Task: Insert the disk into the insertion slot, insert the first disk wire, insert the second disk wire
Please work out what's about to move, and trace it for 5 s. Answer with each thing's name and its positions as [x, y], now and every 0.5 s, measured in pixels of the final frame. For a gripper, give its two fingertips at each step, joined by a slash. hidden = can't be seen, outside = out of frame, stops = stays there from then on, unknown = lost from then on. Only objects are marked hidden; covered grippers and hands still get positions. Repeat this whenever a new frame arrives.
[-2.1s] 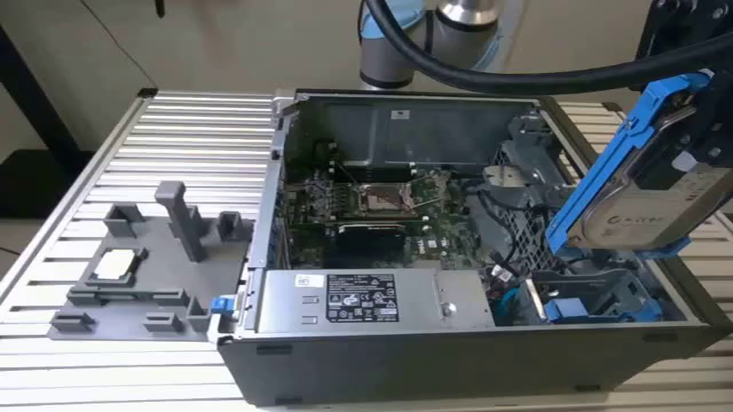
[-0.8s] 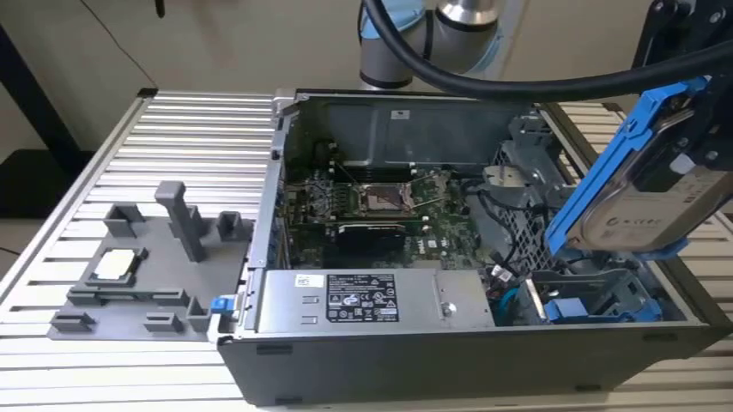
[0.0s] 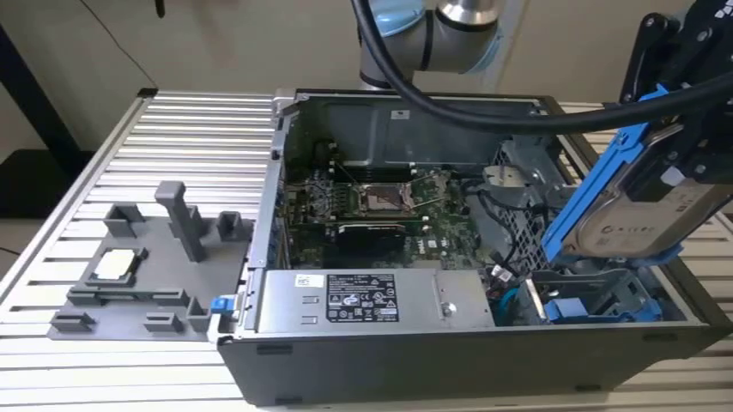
hard disk in blue caddy: [660, 184] [657, 188] [654, 193] [651, 197] [648, 201] [645, 206] [641, 212] [638, 218] [634, 224] [632, 229] [630, 232]
gripper: [624, 173]/[642, 195] [620, 178]/[638, 200] [618, 182]/[635, 204] [615, 187]/[633, 208] [614, 190]/[631, 212] [613, 195]/[630, 216] [614, 199]/[631, 221] [614, 204]/[630, 226] [611, 212]/[627, 234] [609, 218]/[625, 240] [607, 221]/[623, 242]

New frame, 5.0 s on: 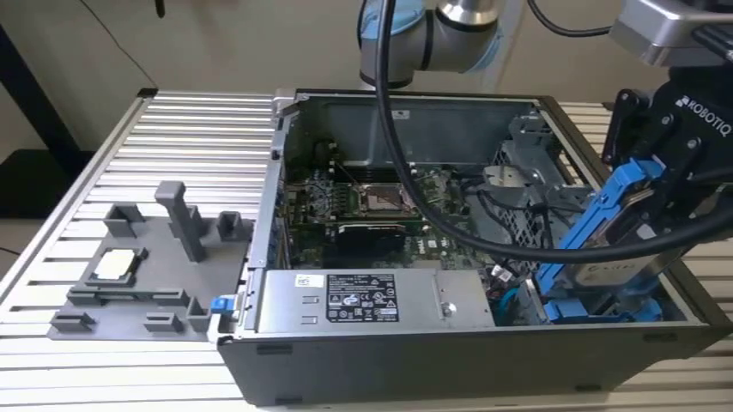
hard disk in blue caddy: [630, 232] [628, 235] [626, 237] [624, 240] [621, 246] [618, 252] [614, 258] [611, 264] [608, 269] [605, 274] [602, 278]
gripper: [607, 221]/[623, 242] [605, 220]/[620, 241] [603, 223]/[617, 244] [602, 225]/[617, 246] [598, 230]/[612, 251] [593, 236]/[607, 257] [589, 242]/[602, 263] [584, 248]/[597, 269] [580, 254]/[592, 274] [576, 259]/[587, 280] [573, 263]/[584, 284]

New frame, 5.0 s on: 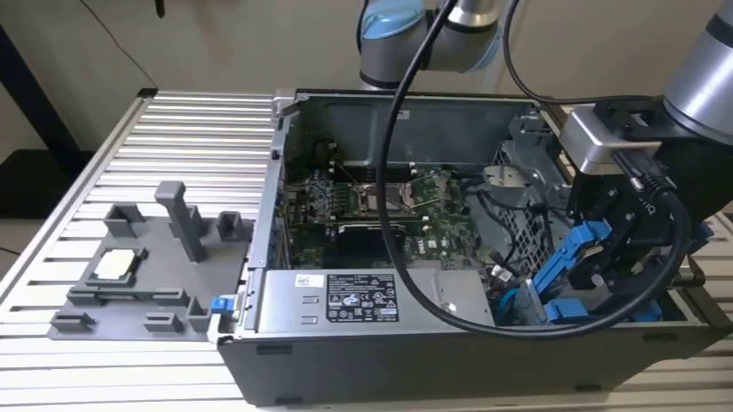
hard disk in blue caddy: [602, 278] [594, 287] [586, 296] [578, 305] stops
gripper: [573, 263]/[584, 284] [573, 263]/[584, 284] [571, 259]/[587, 287] [580, 247]/[597, 275] [590, 234]/[608, 262] [594, 229]/[612, 257] [603, 222]/[620, 249] [605, 215]/[623, 243] [603, 212]/[622, 238] stops

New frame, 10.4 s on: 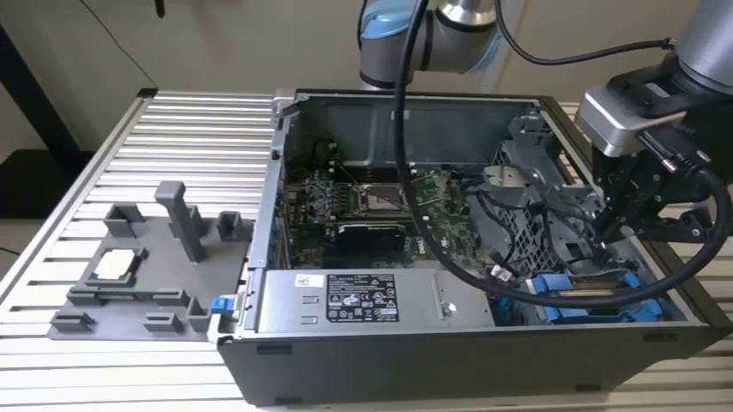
gripper: [605, 226]/[612, 234] [600, 231]/[606, 238] [595, 232]/[600, 240] [599, 234]/[605, 242] [602, 238]/[607, 246] [605, 242]/[610, 249] [606, 244]/[611, 252] [608, 247]/[614, 255] [608, 253]/[613, 261] [605, 257]/[611, 265] [608, 262]/[613, 271]

